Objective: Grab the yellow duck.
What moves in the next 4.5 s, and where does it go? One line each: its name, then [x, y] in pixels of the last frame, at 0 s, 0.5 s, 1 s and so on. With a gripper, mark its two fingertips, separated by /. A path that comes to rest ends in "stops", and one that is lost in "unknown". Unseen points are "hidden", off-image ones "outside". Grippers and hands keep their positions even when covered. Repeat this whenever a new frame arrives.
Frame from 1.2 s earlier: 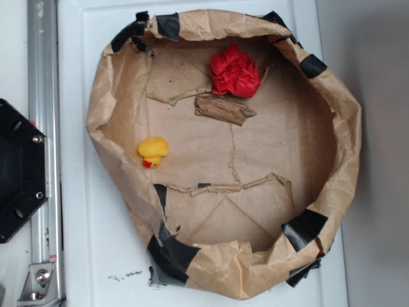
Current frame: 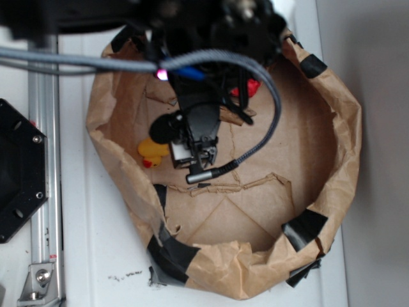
black robot gripper: [199, 153]/[195, 90] [194, 161]/[191, 98] [189, 169]/[187, 106] [171, 165]/[173, 104] [156, 163]/[161, 106] [159, 175]/[161, 119] [161, 173]/[161, 124] [160, 169]/[162, 127] [159, 166]/[162, 131] [158, 162]/[160, 136]

